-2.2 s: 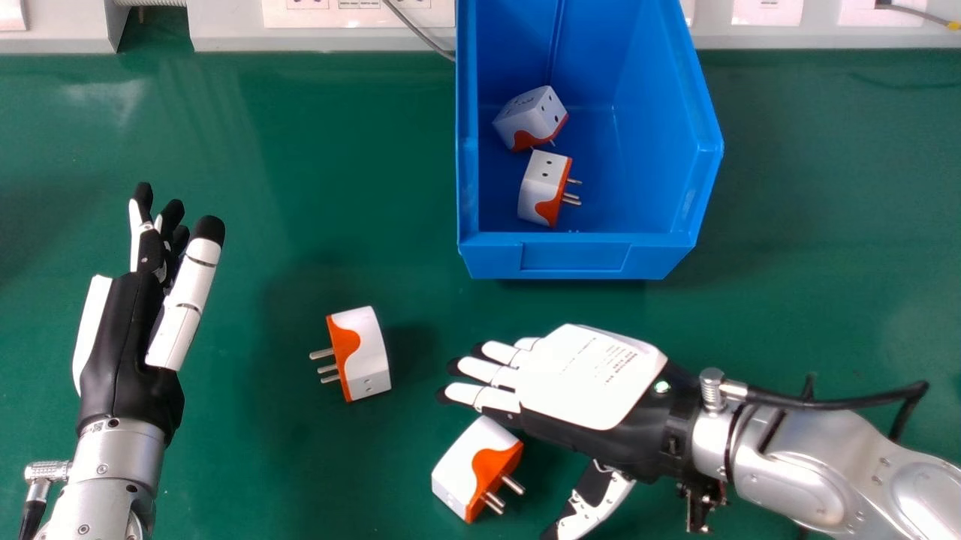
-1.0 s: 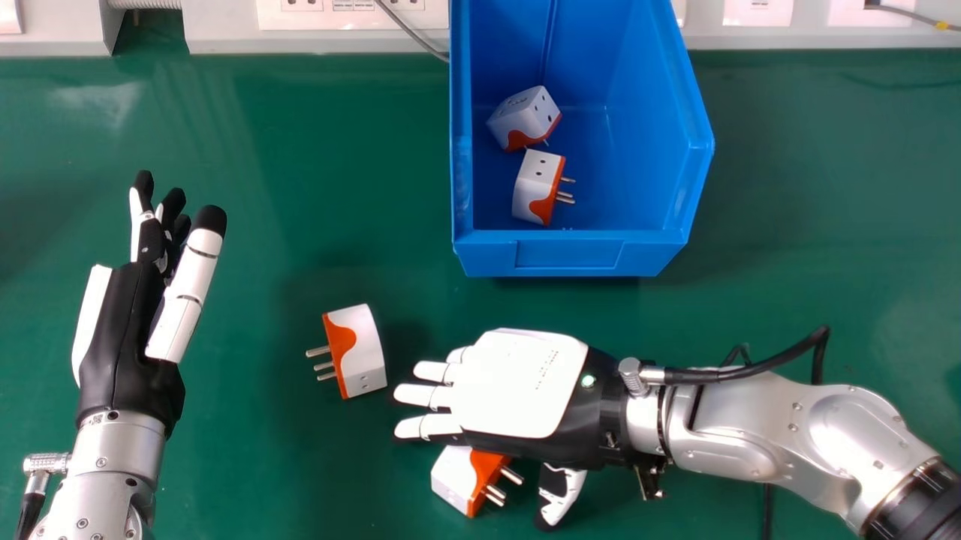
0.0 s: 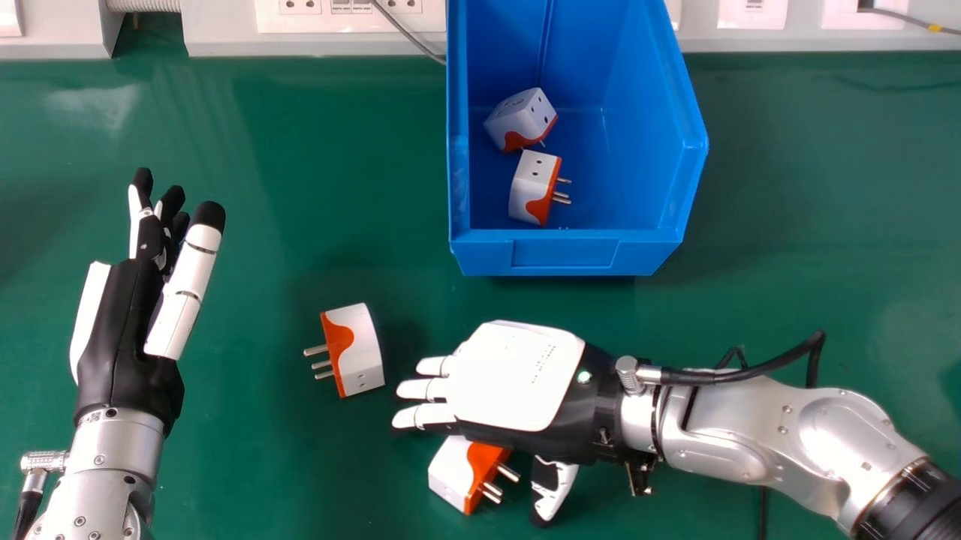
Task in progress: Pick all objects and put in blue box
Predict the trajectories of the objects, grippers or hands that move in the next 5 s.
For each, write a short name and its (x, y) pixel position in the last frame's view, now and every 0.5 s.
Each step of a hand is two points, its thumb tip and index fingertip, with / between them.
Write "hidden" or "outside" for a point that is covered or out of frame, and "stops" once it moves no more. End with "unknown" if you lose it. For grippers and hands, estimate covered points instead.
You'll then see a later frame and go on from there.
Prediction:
white and orange plug adapter: (471, 465) (465, 465) (462, 464) (464, 460) (467, 457) (469, 455) (473, 455) (486, 433) (495, 381) (514, 289) (542, 179)
white and orange plug adapter: (350, 351) (343, 351) (338, 351) (333, 350) (329, 349) (326, 349) (328, 351) (340, 352) stops
right robot hand: (539, 519)/(395, 424) (532, 518)/(410, 435) (526, 515)/(421, 439) (520, 510)/(427, 435) (514, 506)/(433, 430) (511, 504)/(438, 428) (515, 506)/(444, 427) (520, 490)/(460, 398) (519, 449)/(468, 342) (529, 363)/(490, 247) (548, 252)/(523, 132)

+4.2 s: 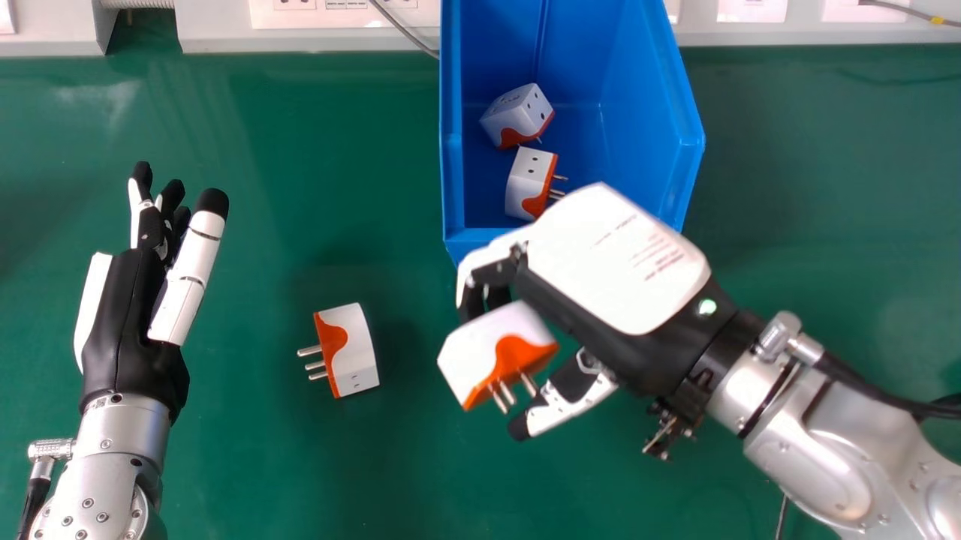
white and orange plug adapter: (497, 355) (525, 245) (553, 134) (565, 75) (554, 90) (550, 99) (560, 111) (533, 104) (530, 96) (553, 117) (572, 139)
right robot hand: (518, 429)/(470, 316) (537, 318)/(503, 201) (556, 208)/(536, 86) (565, 146)/(554, 27) (562, 152)/(547, 42) (566, 156)/(542, 57) (575, 168)/(550, 73) (541, 164)/(527, 57) (532, 152)/(529, 48) (541, 161)/(535, 46) (529, 154)/(526, 16)

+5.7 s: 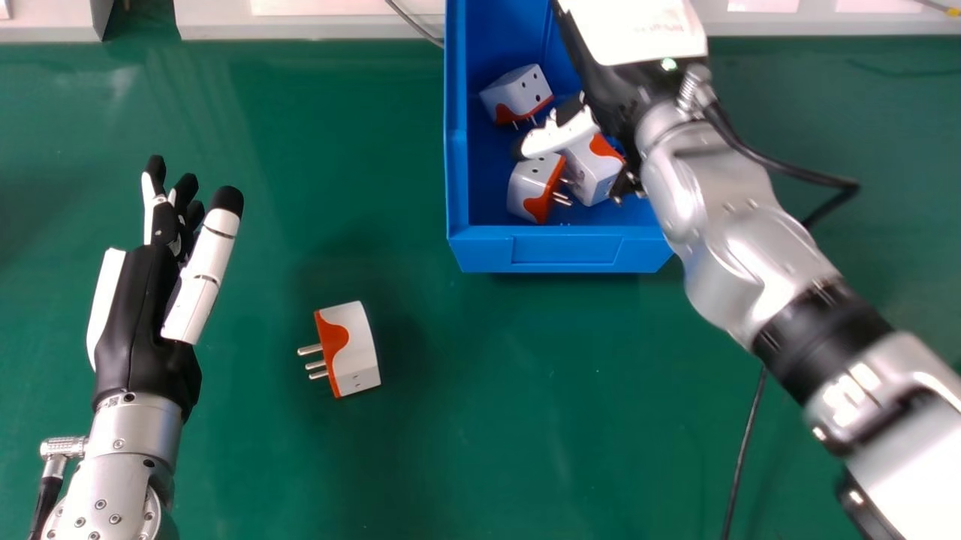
left robot hand: (228, 195)/(156, 160) (227, 201)/(154, 166) (225, 208)/(151, 172) (224, 214)/(149, 177) (228, 224)/(153, 183) (232, 225)/(156, 185) (233, 224)/(157, 185) (236, 219)/(160, 180) (239, 215)/(163, 176) stops
right robot hand: (520, 150)/(538, 0) (510, 265)/(522, 80) (500, 380)/(507, 160) (491, 495)/(491, 240) (427, 518)/(397, 293) (368, 484)/(326, 286) (365, 452)/(318, 277) (374, 448)/(326, 282) (384, 444)/(333, 287) (382, 439)/(330, 289) (373, 434)/(320, 289)

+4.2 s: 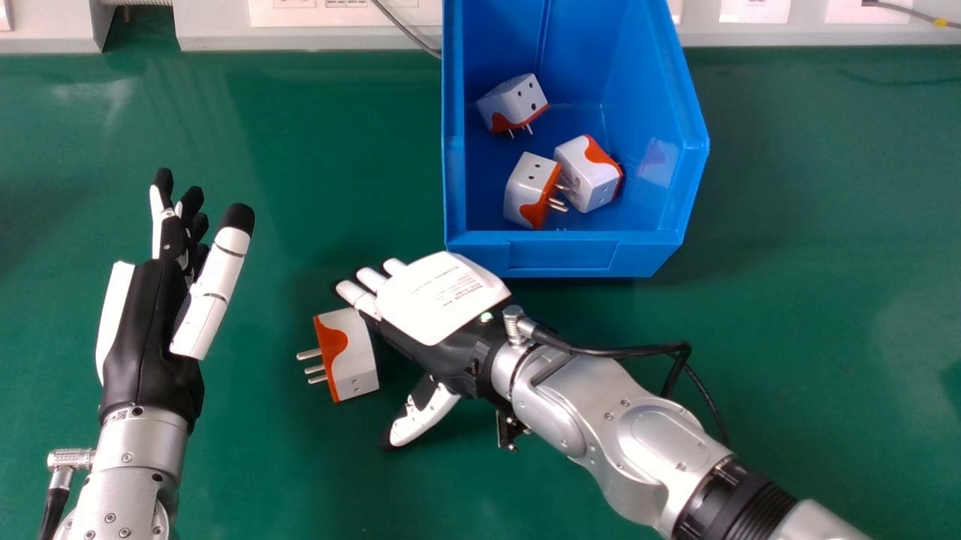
right robot hand: (387, 442)/(336, 289) (378, 437)/(326, 289) (369, 431)/(315, 289) (360, 426)/(305, 289) (358, 426)/(299, 291) (353, 431)/(293, 296) (347, 437)/(285, 304) (341, 443)/(276, 311) (336, 449)/(268, 318) stops

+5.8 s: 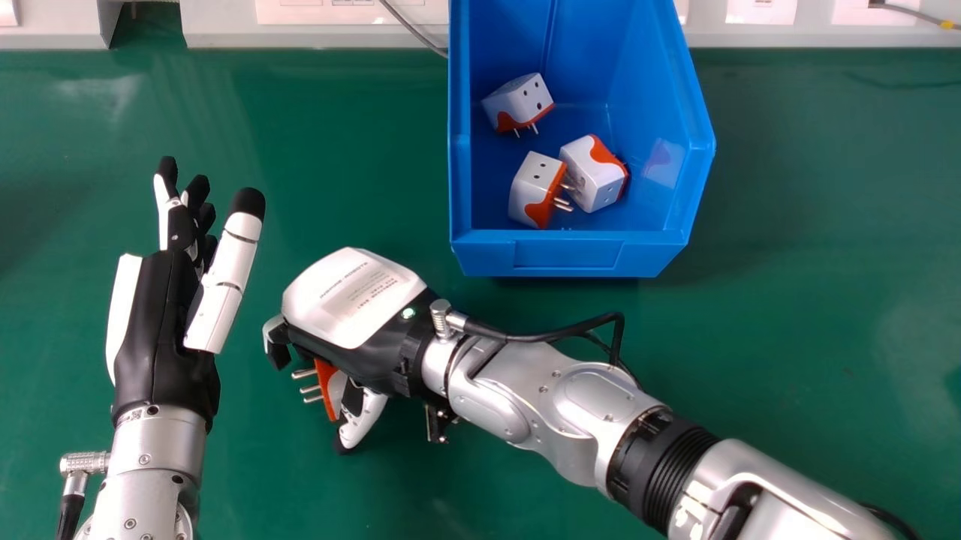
white and orange plug adapter: (344, 374) (380, 365) (383, 359) (391, 360) (416, 356) (478, 337) (545, 270) (578, 145) (575, 108) (570, 102) (572, 120)
right robot hand: (342, 447)/(281, 363) (365, 434)/(326, 359) (364, 425)/(332, 350) (362, 428)/(333, 344) (374, 427)/(350, 330) (426, 410)/(412, 301) (487, 344)/(482, 230) (515, 210)/(521, 106) (523, 161)/(524, 70) (527, 146)/(523, 67) (538, 161)/(526, 88)

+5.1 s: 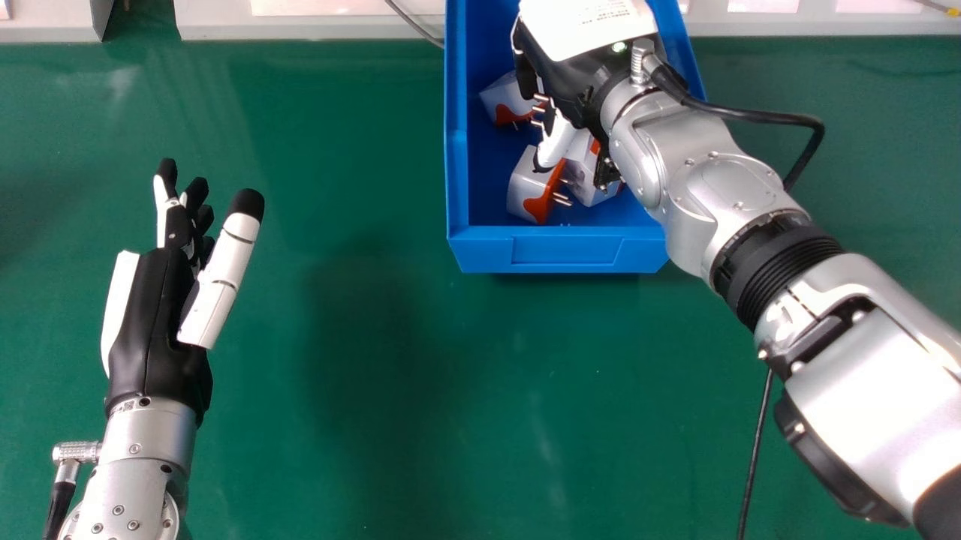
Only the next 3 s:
white and orange plug adapter: (572, 125) (562, 127) (584, 156) (601, 182) (598, 198) stops
left robot hand: (249, 198)/(168, 164) (254, 199)/(174, 165) (255, 198)/(174, 162) (256, 197)/(175, 159) (261, 197)/(182, 160) (264, 201)/(188, 166) (258, 206)/(182, 171)
right robot hand: (541, 165)/(527, 93) (522, 165)/(517, 93) (518, 168)/(521, 61) (513, 169)/(525, 29) (506, 160)/(527, 0) (500, 144)/(538, 0) (530, 252)/(628, 46)

